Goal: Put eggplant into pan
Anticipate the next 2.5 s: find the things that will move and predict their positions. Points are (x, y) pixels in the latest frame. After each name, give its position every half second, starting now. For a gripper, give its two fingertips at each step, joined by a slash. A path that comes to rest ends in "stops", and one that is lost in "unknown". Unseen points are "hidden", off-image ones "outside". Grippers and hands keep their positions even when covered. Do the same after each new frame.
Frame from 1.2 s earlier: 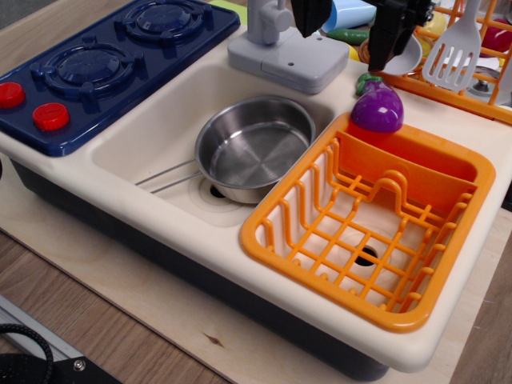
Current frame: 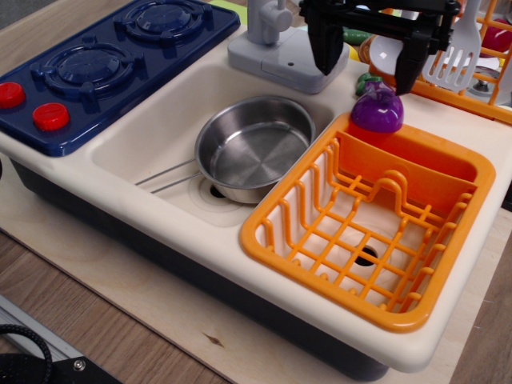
purple toy eggplant: (376, 105) (376, 105) (372, 104) (357, 106) (298, 98) (253, 111)
black robot gripper: (326, 74)/(401, 94) (336, 100)/(410, 119) (339, 114)/(404, 132) (328, 114)/(384, 134) (270, 104)/(323, 127) (225, 116)/(277, 140)

